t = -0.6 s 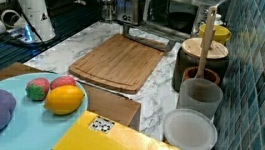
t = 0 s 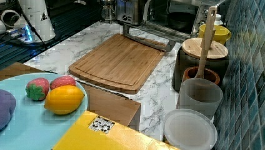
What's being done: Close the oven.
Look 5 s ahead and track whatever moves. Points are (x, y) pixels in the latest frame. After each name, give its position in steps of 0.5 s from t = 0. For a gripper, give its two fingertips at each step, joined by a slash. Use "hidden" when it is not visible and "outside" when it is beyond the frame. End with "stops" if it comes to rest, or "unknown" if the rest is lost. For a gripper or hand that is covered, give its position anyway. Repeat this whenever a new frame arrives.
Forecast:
glass oven door with handle: (154, 36) (154, 36) (154, 36) (154, 36) (154, 36) (154, 36) (154, 36) (154, 35) (154, 35) (155, 33) (156, 29)
robot gripper: outside outside (141, 20)/(149, 22) (138, 28)/(148, 30) (134, 40)/(145, 41) (135, 39)/(145, 40) (136, 38)/(145, 39) (137, 37)/(146, 38) (137, 37)/(146, 38) (139, 35)/(147, 36) (142, 27)/(148, 29)

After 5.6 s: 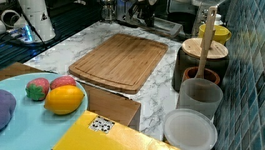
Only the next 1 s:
glass oven door with handle: (158, 25) (164, 19) (171, 15)
robot gripper: (147, 24)/(152, 26) (154, 12)/(159, 13) outside

